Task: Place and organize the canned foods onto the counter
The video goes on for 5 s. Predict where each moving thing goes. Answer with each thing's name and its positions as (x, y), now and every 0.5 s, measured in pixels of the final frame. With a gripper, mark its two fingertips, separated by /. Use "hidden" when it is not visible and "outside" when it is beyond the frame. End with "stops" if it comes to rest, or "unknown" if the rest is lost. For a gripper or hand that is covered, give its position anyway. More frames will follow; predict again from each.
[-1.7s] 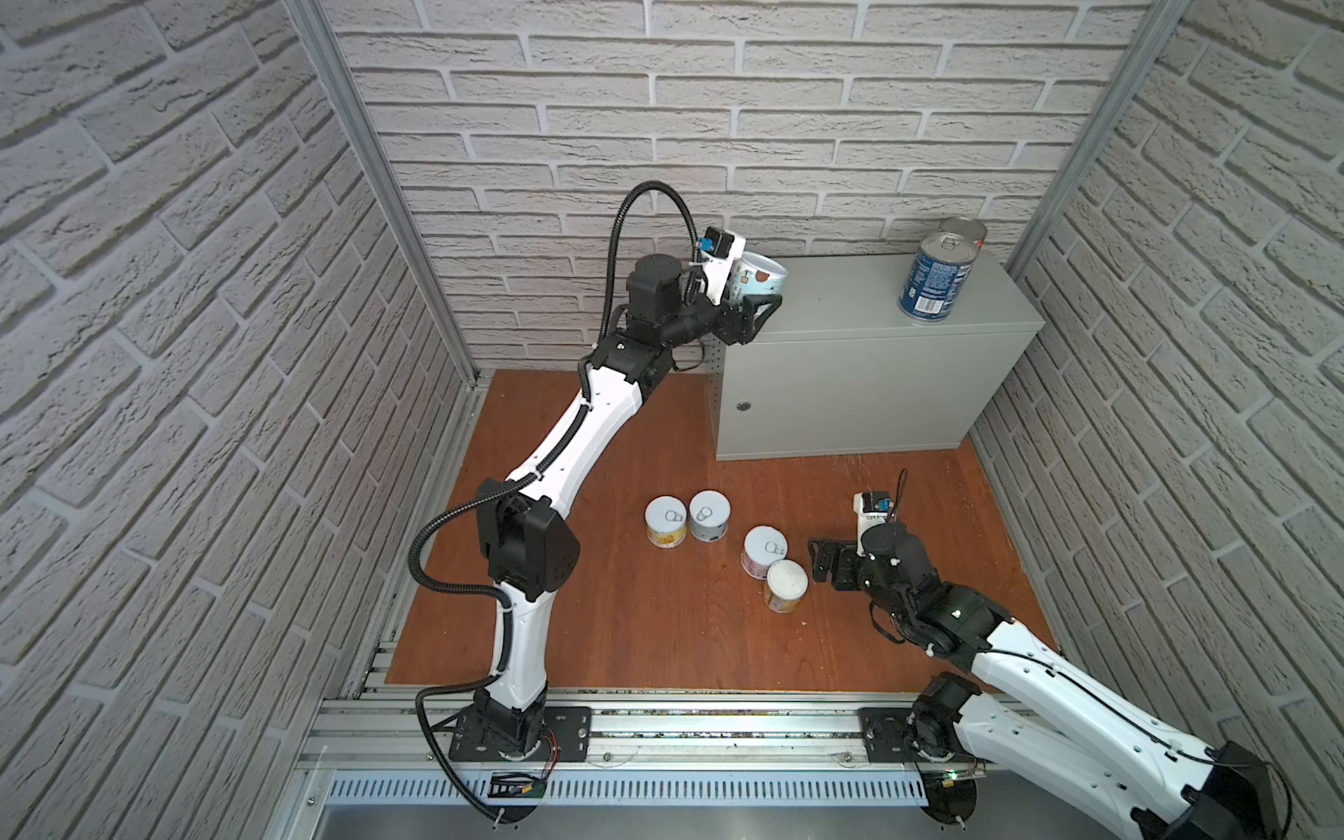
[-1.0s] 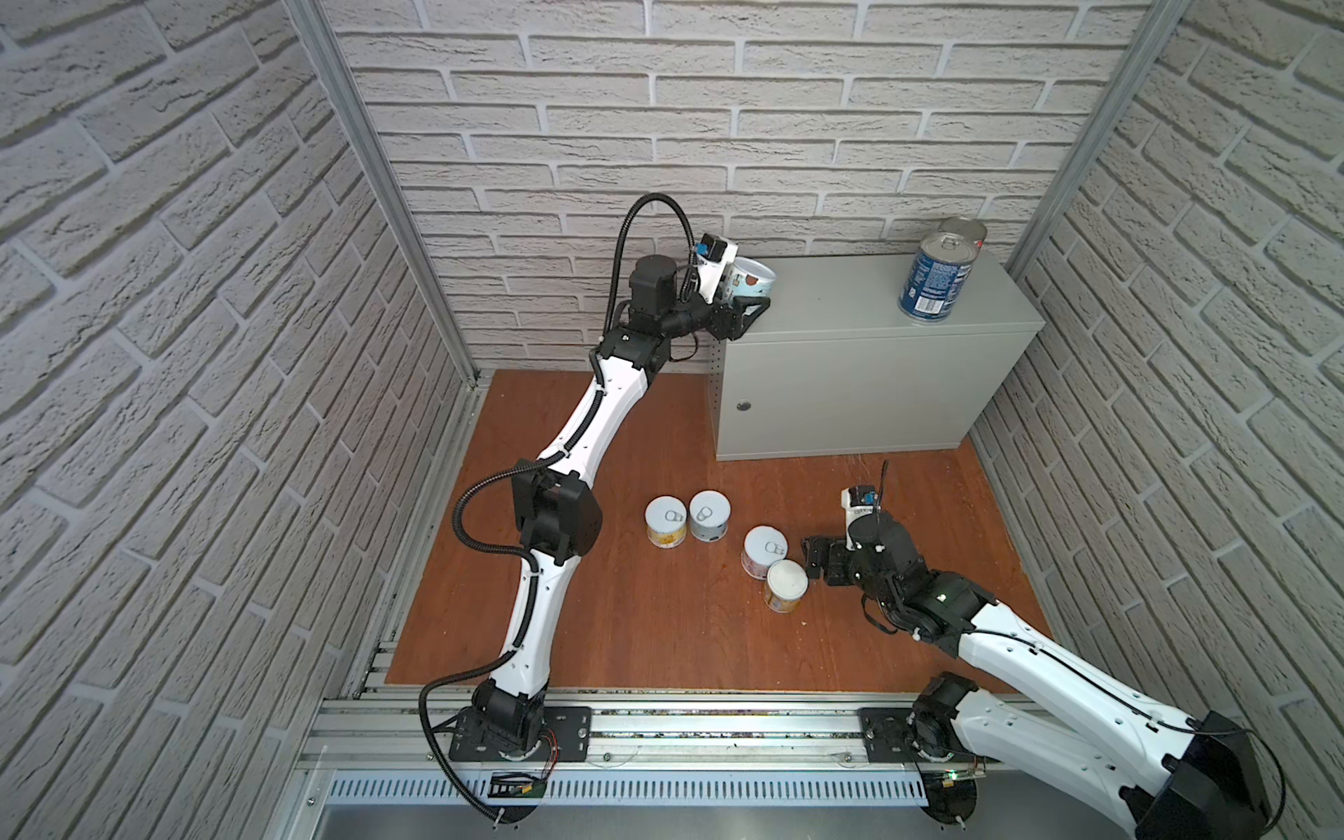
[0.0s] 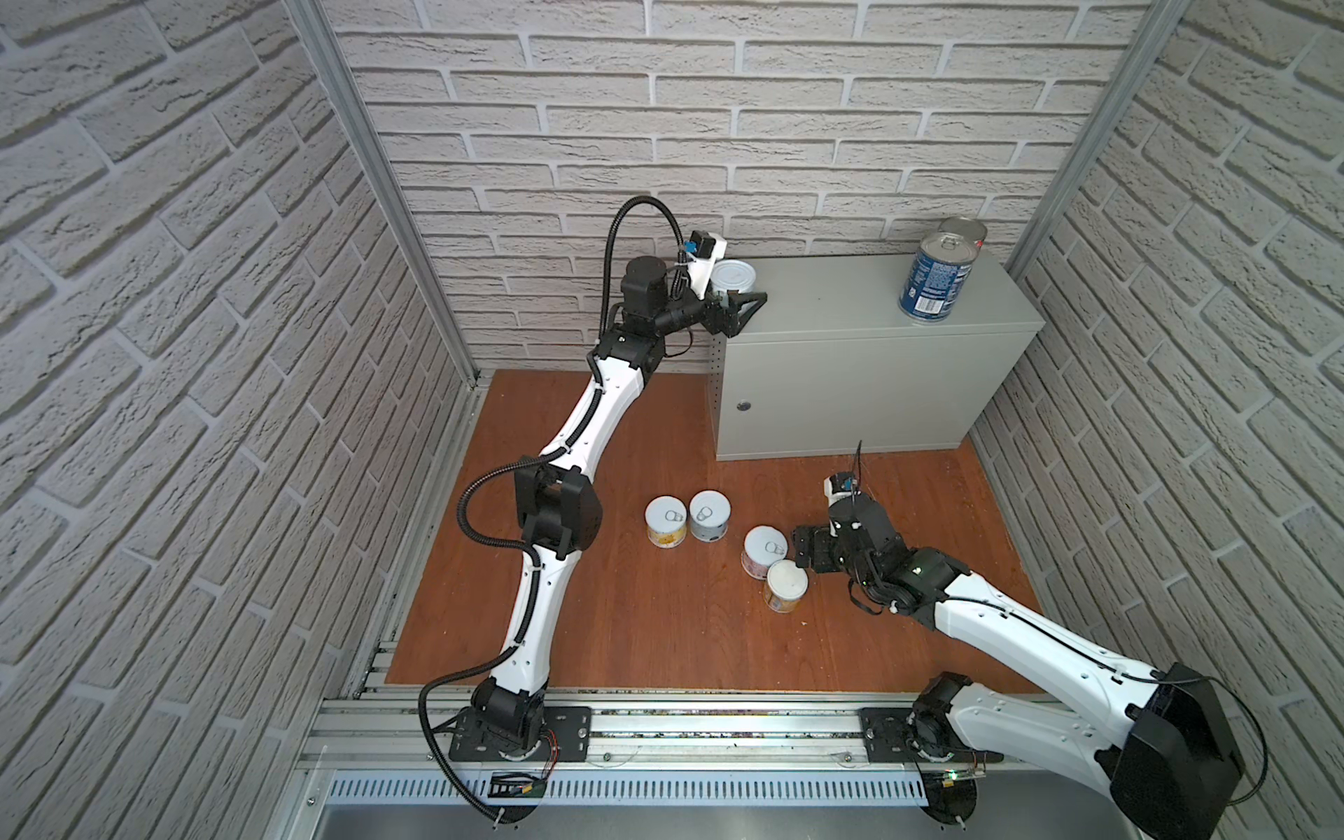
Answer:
left gripper: (766, 296)/(739, 281) (772, 305)/(745, 289) (777, 314)/(751, 297) (778, 322)/(754, 304) (777, 328)/(754, 309) (774, 328)/(751, 309) (762, 336)/(740, 318) (751, 341)/(730, 327) (745, 335)/(724, 327) (748, 320)/(726, 315) (754, 309)/(731, 303)

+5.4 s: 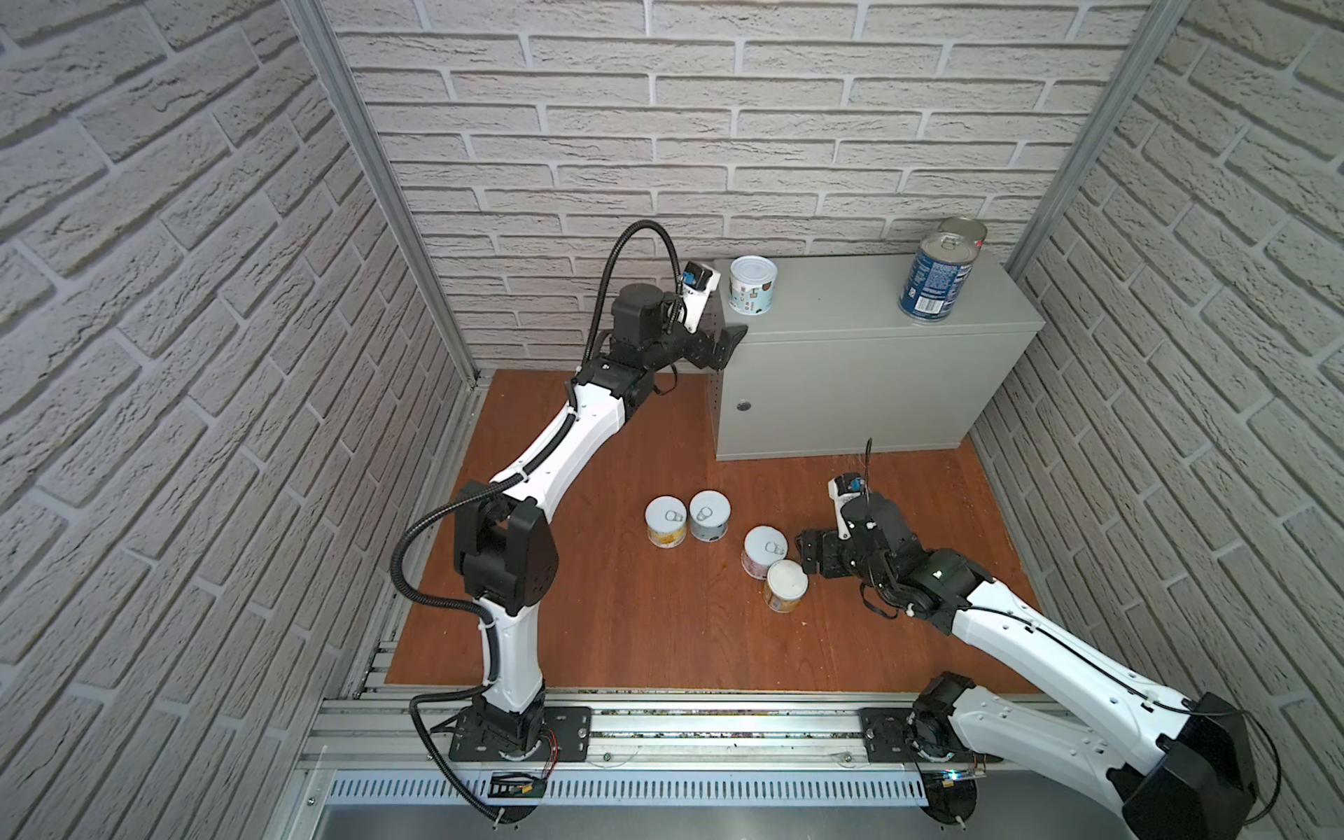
left gripper: (748, 328)/(725, 323) (728, 381)/(706, 388) (683, 471)/(675, 463) (676, 516)/(675, 493) (680, 525)/(680, 500) (684, 527)/(684, 501) (688, 532)/(690, 505) (690, 537)/(694, 509) (684, 541)/(691, 514) (676, 531)/(687, 506) (677, 529)/(687, 505)

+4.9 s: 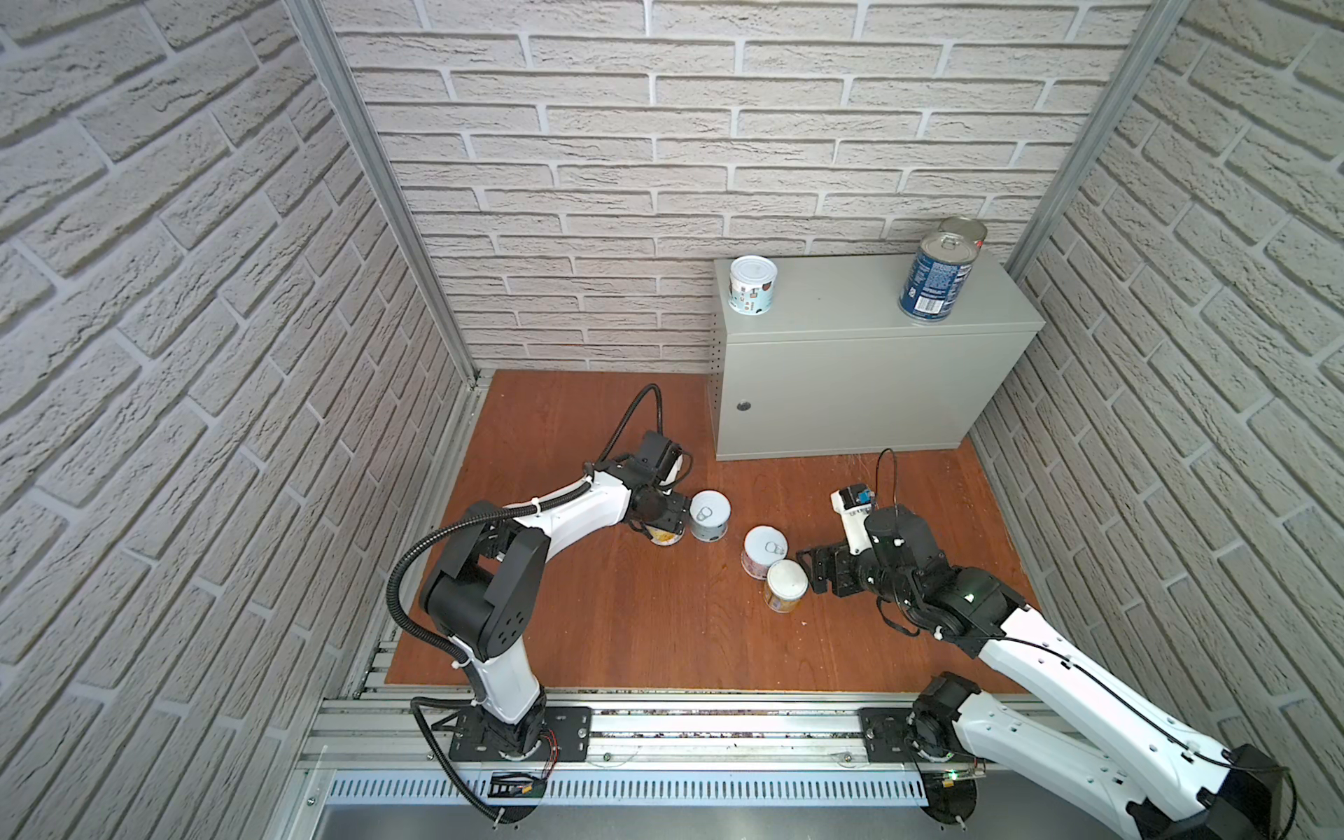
yellow can: (664, 521) (666, 510) (678, 502) (691, 500) (703, 502) (708, 500) (712, 498) (714, 496) (718, 497) (730, 486) (743, 461)
left gripper: (676, 531)/(687, 508) (678, 521)/(687, 493) (693, 504)/(695, 481) (703, 495)/(700, 476) (720, 500)/(712, 481) (725, 500)/(716, 481) (727, 496)/(716, 477) (720, 487)/(709, 466) (699, 484)/(694, 461) (665, 489)/(674, 463) (641, 503)/(651, 469)
right gripper: (813, 590)/(796, 552) (798, 582)/(777, 544) (781, 569)/(754, 531) (758, 562)/(729, 526) (737, 552)/(708, 519) (729, 550)/(697, 517) (725, 546)/(695, 517) (725, 535)/(699, 510) (728, 534)/(703, 509) (737, 522)/(712, 496) (746, 498)/(724, 469)

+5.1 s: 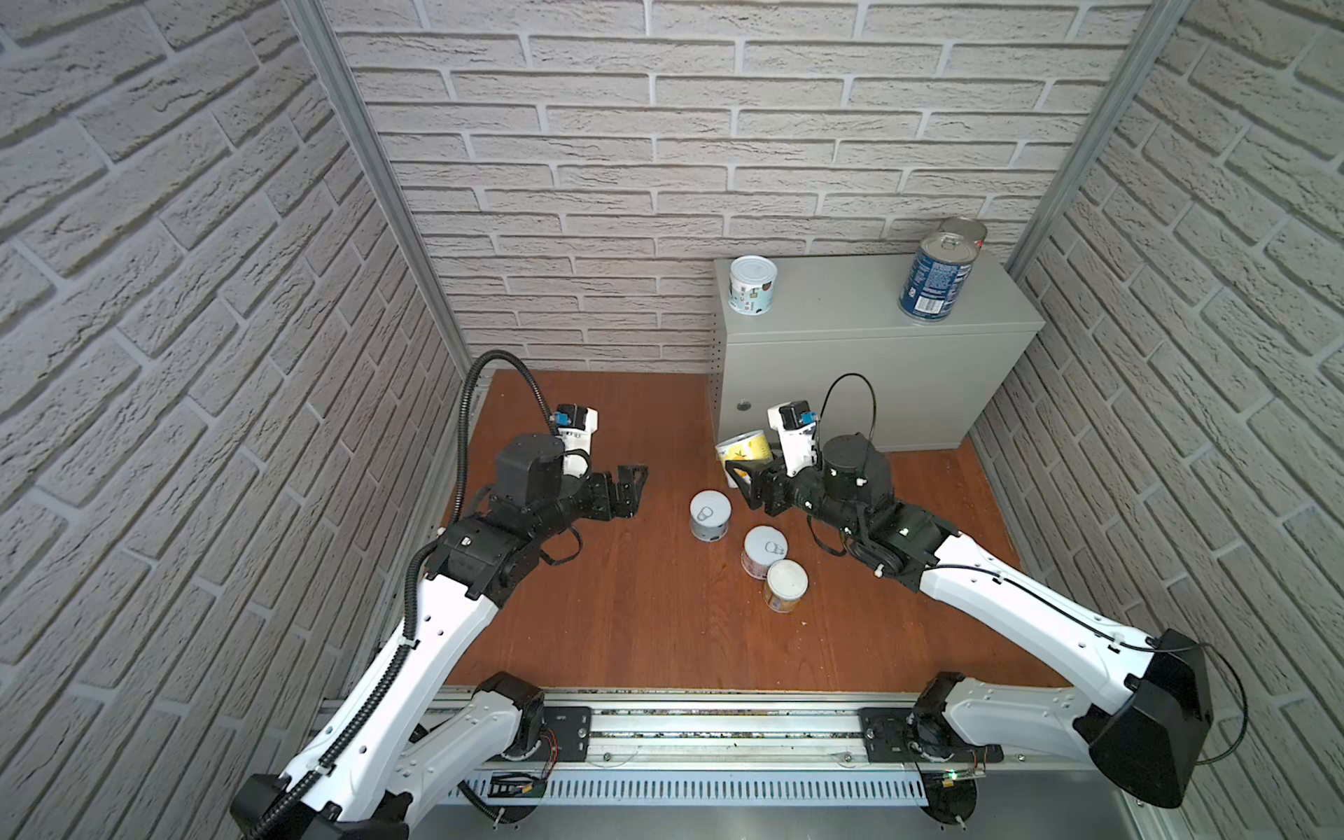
yellow can: (746, 456) (771, 403) (796, 351) (821, 298) (825, 286) (855, 273) (890, 268) stops
large blue can: (937, 275) (937, 275) (937, 275) (937, 275) (937, 275) (937, 275) (955, 277) (968, 279) stops
left gripper: (636, 506)/(647, 470) (626, 517)/(636, 479) (615, 529)/(624, 487) (605, 540)/(613, 496) (607, 538)/(613, 496) (607, 535)/(611, 491) (611, 531)/(615, 489) (613, 529)/(618, 487) (617, 525)/(622, 483) (621, 524)/(628, 483) (628, 526)/(637, 486)
right gripper: (748, 493)/(727, 464) (768, 439)/(750, 409) (788, 384)/(773, 353) (809, 330)/(796, 298) (817, 307)/(809, 281) (842, 298)/(827, 275) (881, 288)/(865, 267) (884, 290)/(866, 267) (869, 296)/(850, 271) (884, 308)/(865, 276) (894, 351)/(879, 312)

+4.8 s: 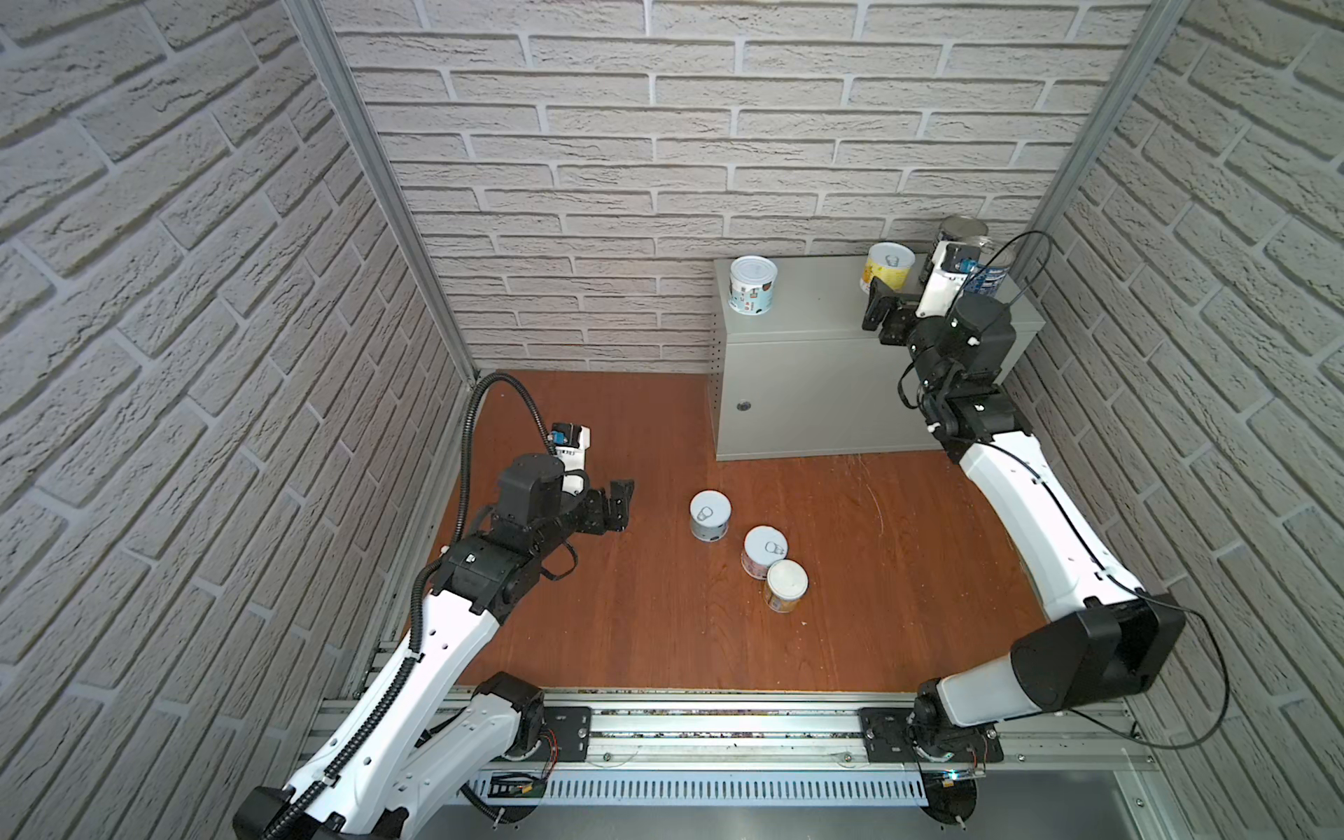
left gripper: (624, 523)/(632, 483) (634, 531)/(645, 491) (666, 563)/(682, 525) (710, 590)/(731, 554) (737, 601)/(758, 565) (756, 608)/(777, 574) (770, 614)/(791, 582) (781, 615)/(802, 584) (790, 612)/(809, 582) stops
right gripper: (893, 315)/(874, 279) (897, 405)/(888, 361) (916, 506)/(903, 462) (899, 573)/(882, 529) (903, 579)/(888, 534) (908, 580)/(895, 534) stops

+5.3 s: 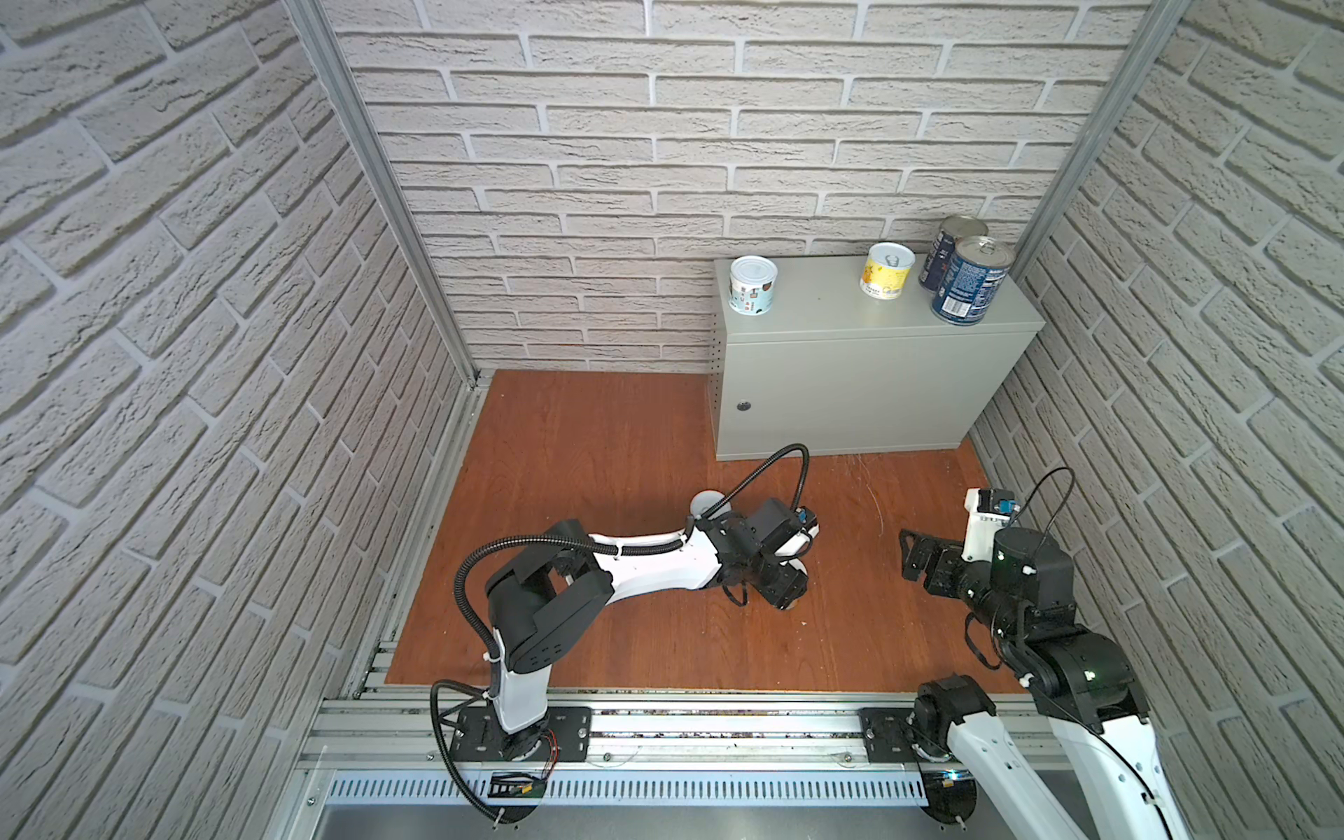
small orange can with white lid: (785, 584) (779, 573) (751, 547) (723, 522) (704, 507) stops
left gripper: (787, 605)/(806, 580) (783, 588)/(800, 565) (755, 563)/(770, 541) (727, 538)/(740, 516) (707, 522)/(719, 502) stops
right gripper: (909, 575)/(901, 531) (899, 582)/(884, 538) (865, 576)/(845, 534) (831, 570)/(807, 531) (791, 568)/(762, 531) (754, 570)/(721, 534) (737, 574)/(700, 537) (735, 570)/(697, 534) (730, 567)/(696, 528) stops

